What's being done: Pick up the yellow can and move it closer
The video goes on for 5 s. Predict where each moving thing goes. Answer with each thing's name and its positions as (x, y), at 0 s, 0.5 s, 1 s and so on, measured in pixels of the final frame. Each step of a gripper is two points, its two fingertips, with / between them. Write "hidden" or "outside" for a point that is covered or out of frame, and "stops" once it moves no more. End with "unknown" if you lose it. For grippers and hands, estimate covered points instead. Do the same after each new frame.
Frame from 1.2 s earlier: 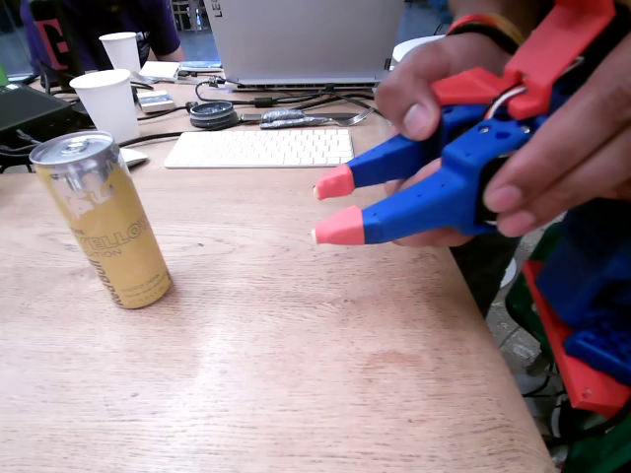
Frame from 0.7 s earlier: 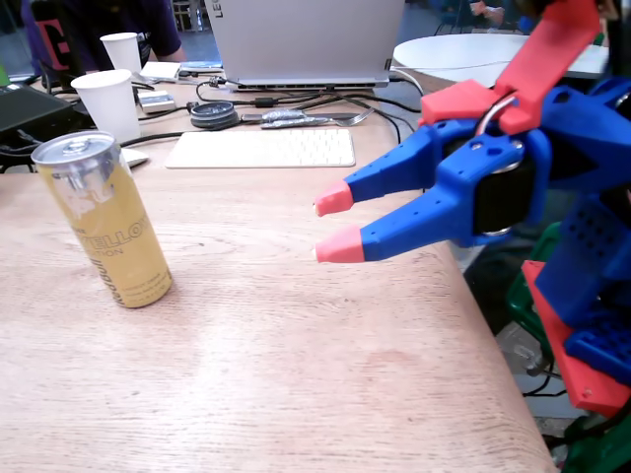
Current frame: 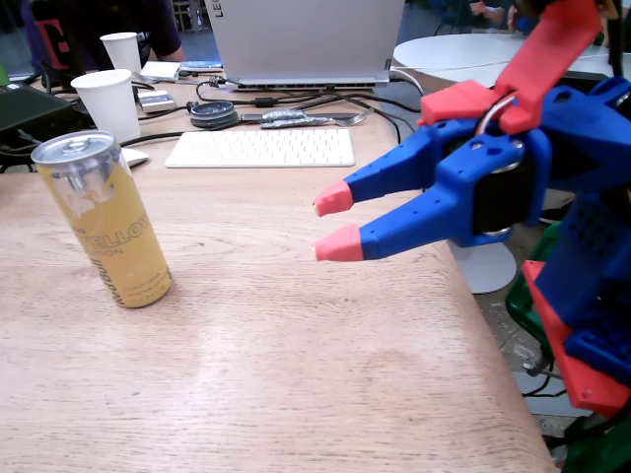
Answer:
yellow Red Bull can: (107, 221) (107, 221) (107, 221) (107, 221) (107, 221) (107, 221) (105, 218) (102, 213) (101, 210) (84, 211) (71, 227)
gripper: (312, 240)/(313, 233) (311, 194)/(314, 190) (319, 235)/(322, 230) (245, 223)/(251, 219) (186, 230)/(194, 226) (177, 217)/(216, 196) (151, 181)/(197, 170) (89, 172)/(145, 162) (30, 188)/(96, 173) (15, 190)/(51, 182) (16, 190)/(51, 182)

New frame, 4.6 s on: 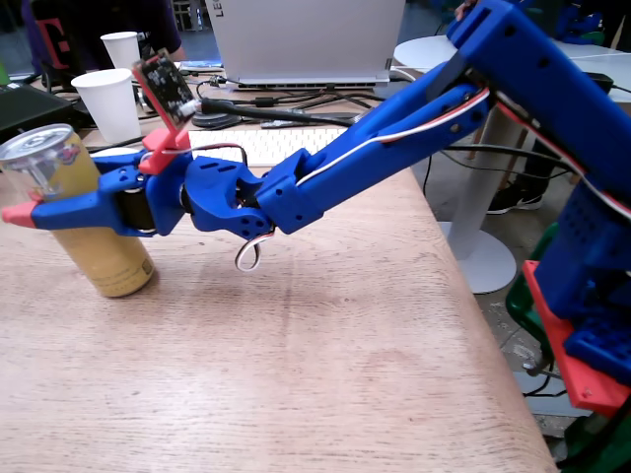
yellow Red Bull can: (80, 211) (68, 231) (57, 251) (127, 242) (278, 181) (366, 205) (394, 225) (395, 230) (395, 238) stops
gripper: (15, 190)/(51, 182) (18, 192)/(53, 184) outside/(6, 225) (51, 258)/(90, 233) (210, 136)/(225, 131) (310, 185)/(315, 174) (334, 208)/(336, 194) (334, 208)/(336, 194) (339, 246)/(342, 228) (335, 219)/(338, 204) (335, 219)/(338, 204)

